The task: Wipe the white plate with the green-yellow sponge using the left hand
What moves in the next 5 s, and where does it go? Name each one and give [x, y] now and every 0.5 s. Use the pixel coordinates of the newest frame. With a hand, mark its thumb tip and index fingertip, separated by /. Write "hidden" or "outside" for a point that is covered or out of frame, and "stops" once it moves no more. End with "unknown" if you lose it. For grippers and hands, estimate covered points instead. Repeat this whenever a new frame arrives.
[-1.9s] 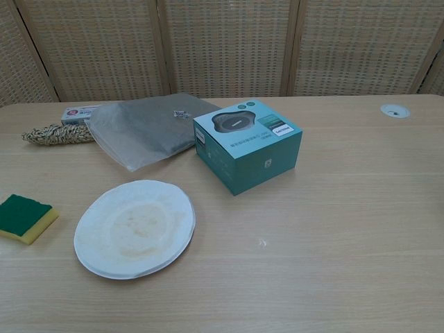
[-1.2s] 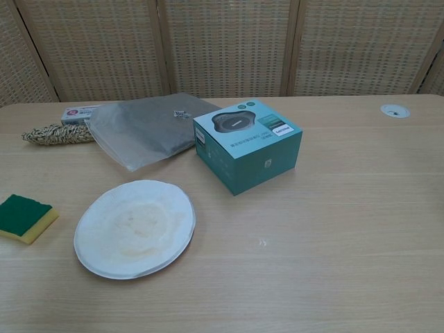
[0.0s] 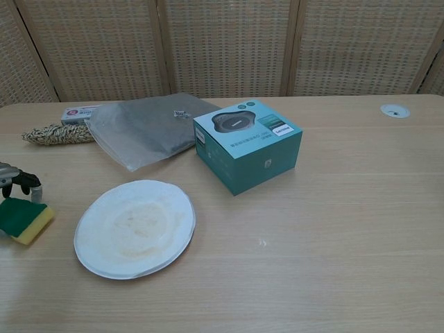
green-yellow sponge: [23, 220] [38, 176] [119, 184] [143, 224] [151, 234] [154, 227] [165, 235] [168, 235] [156, 232] [152, 236] [152, 232]
five-fingered robot hand: [9, 236]/[36, 204] [40, 191]/[53, 153] [119, 200]/[134, 154] [144, 242]/[157, 199] [153, 250]/[164, 210] [156, 242]/[166, 202] [167, 252]/[179, 212] [169, 252]/[182, 213] [157, 248]/[170, 209] [153, 253]/[166, 214] [153, 248]/[165, 210]

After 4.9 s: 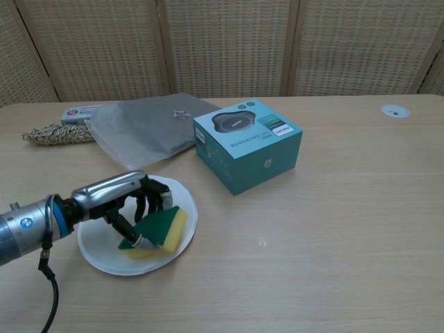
green-yellow sponge: [155, 232] [140, 234] [135, 234] [144, 222] [144, 220] [138, 226] [139, 228] [128, 212] [126, 207] [138, 219] [141, 220]
five-fingered robot hand: [156, 248]/[168, 210] [142, 250]/[154, 211] [136, 250]/[148, 211] [145, 239]/[157, 201] [143, 236]/[160, 201] [136, 241]/[158, 209] [136, 242]/[160, 212] [120, 227]/[147, 201] [113, 219]/[144, 198] [122, 226]/[155, 212] [125, 227]/[158, 214]

